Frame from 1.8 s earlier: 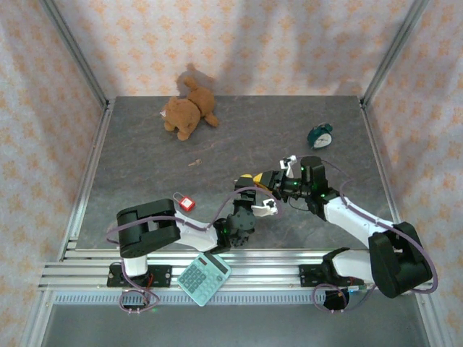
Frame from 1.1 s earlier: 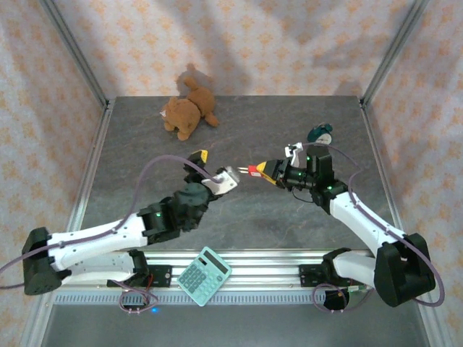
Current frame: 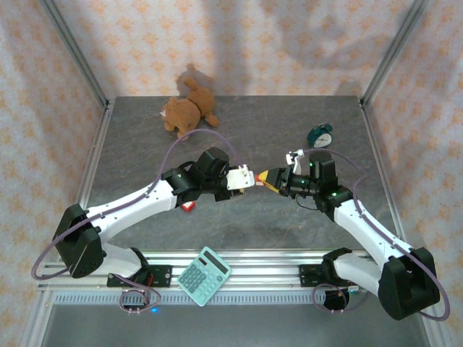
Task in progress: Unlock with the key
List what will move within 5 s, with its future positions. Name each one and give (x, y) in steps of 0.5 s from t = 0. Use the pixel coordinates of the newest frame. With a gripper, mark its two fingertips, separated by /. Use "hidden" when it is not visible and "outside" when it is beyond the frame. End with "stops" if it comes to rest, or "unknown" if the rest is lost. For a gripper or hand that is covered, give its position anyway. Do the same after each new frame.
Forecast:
red padlock: (252, 180) (253, 182) (253, 182) (253, 182) (254, 181) hidden hidden hidden (265, 173) stops
robot's left gripper: (240, 176)/(242, 187) (241, 181)/(241, 181) (240, 181)/(240, 181) (234, 180)/(235, 181) (243, 172)/(245, 191) (255, 177)/(256, 190) (255, 179)/(256, 184) (256, 179)/(256, 182) (263, 173)/(263, 176) stops
robot's right gripper: (262, 178)/(265, 181) (262, 180)/(265, 183) (262, 180)/(265, 183) (263, 180)/(265, 183) (263, 180)/(266, 183) (262, 183)/(265, 186) (262, 180)/(269, 186) (275, 174)/(282, 187) (273, 173)/(277, 186) stops

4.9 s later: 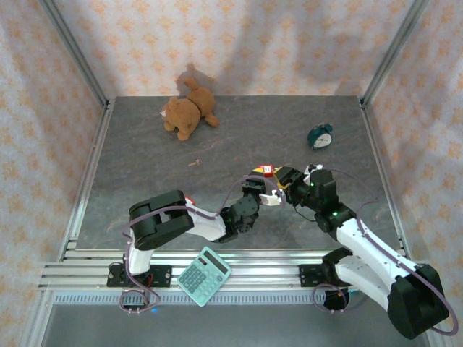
red padlock: (264, 172) (264, 182) (265, 179) (265, 175) (263, 175) (249, 192) (247, 193) (248, 192) (249, 195) stops
robot's left gripper: (261, 170)/(262, 172) (263, 180)/(263, 183) (265, 178)/(266, 181) (258, 178)/(263, 191) (199, 174)/(218, 185) (193, 169)/(214, 180) (199, 170)/(218, 183) (200, 169)/(219, 182) (199, 168)/(219, 181) (188, 160)/(211, 168) (116, 142)/(143, 134)
robot's right gripper: (274, 172)/(278, 182) (268, 175)/(271, 184) (268, 181)/(270, 185) (269, 181)/(271, 184) (269, 175)/(270, 178) (253, 191)/(255, 194) (250, 191)/(252, 194) (253, 190)/(255, 193) (253, 191)/(258, 197) (265, 191)/(275, 199) (227, 173)/(240, 171)

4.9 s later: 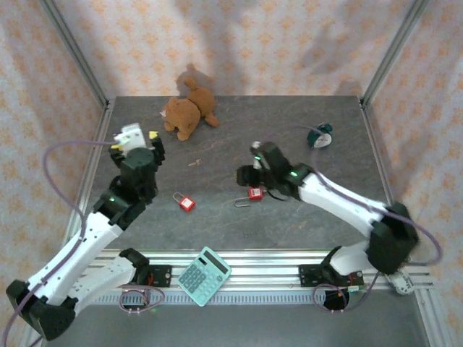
robot's left gripper: (123, 141)/(150, 134) (128, 151)/(154, 144) (135, 154)/(159, 147) (135, 154)/(160, 148) (136, 154)/(159, 148) (159, 166)/(180, 161) (181, 162)/(199, 162) (227, 166)/(243, 182) (240, 164)/(255, 181) (244, 158)/(257, 174) (237, 158)/(250, 172)
robot's right gripper: (240, 176)/(252, 176) (196, 172)/(208, 165) (193, 160)/(203, 156) (199, 158)/(200, 157) (217, 162)/(217, 162) (233, 171)/(233, 171) (243, 162)/(243, 162) (255, 157)/(255, 157) (265, 152)/(265, 152) (275, 149)/(275, 149) (269, 148)/(269, 148)

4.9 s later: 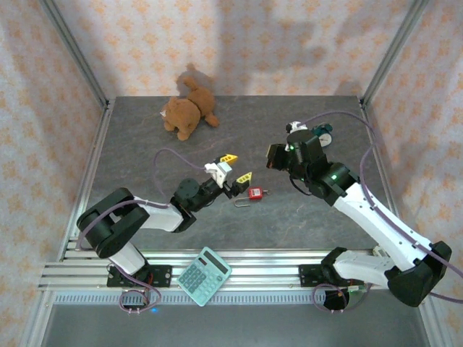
robot's left gripper: (238, 157)/(251, 172) (240, 159)/(252, 174) (246, 153)/(256, 166) (247, 154)/(256, 164) (252, 157)/(253, 158) (254, 160)/(254, 160) (253, 162)/(253, 162) (252, 164)/(252, 164) (244, 158)/(244, 158) (240, 152)/(240, 152) (244, 165)/(244, 165)
robot's right gripper: (272, 149)/(272, 149) (256, 144)/(256, 144) (249, 144)/(249, 144) (247, 147)/(247, 147) (248, 147)/(248, 147) (253, 150)/(253, 150) (256, 152)/(256, 152) (257, 155)/(257, 155) (258, 148)/(265, 150) (250, 151)/(259, 149) (239, 156)/(245, 154)

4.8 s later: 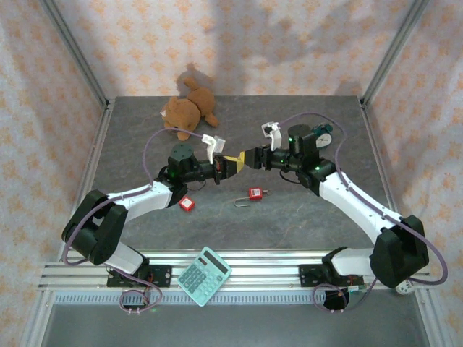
red padlock: (184, 202) (184, 202) (184, 202) (184, 202) (184, 202) (184, 202) (185, 202) hidden hidden (205, 190) (212, 194)
small metal key: (242, 158) (243, 158) (244, 159) (250, 160) (255, 164) (254, 168) (256, 166) (257, 167) (261, 168) stops
robot's left gripper: (243, 163)/(243, 163) (244, 165)/(244, 165) (242, 161)/(244, 163) (203, 151)/(216, 151) (167, 173)/(179, 165) (175, 200)/(193, 193) (181, 207)/(200, 199) (199, 199)/(217, 190) (209, 174)/(227, 167) (188, 179)/(207, 174) (207, 194)/(226, 191)
robot's right gripper: (241, 155)/(249, 152) (240, 156)/(242, 155) (244, 154)/(244, 154) (254, 148)/(254, 148) (260, 153)/(260, 153) (257, 157)/(257, 157) (259, 155)/(259, 155) (261, 156)/(261, 156) (265, 157)/(265, 157) stops

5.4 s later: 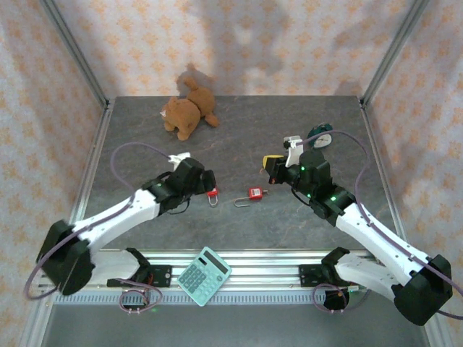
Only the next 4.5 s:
red padlock: (212, 193) (212, 193) (212, 193) (211, 193) (209, 192) (206, 191) (204, 191) stops
robot's left gripper: (183, 183)/(208, 177) (178, 171)/(196, 166) (198, 182)/(217, 182) (205, 193)/(222, 193) (203, 197)/(217, 197) (197, 195)/(211, 195) (197, 191)/(212, 192) (196, 189)/(209, 190) stops

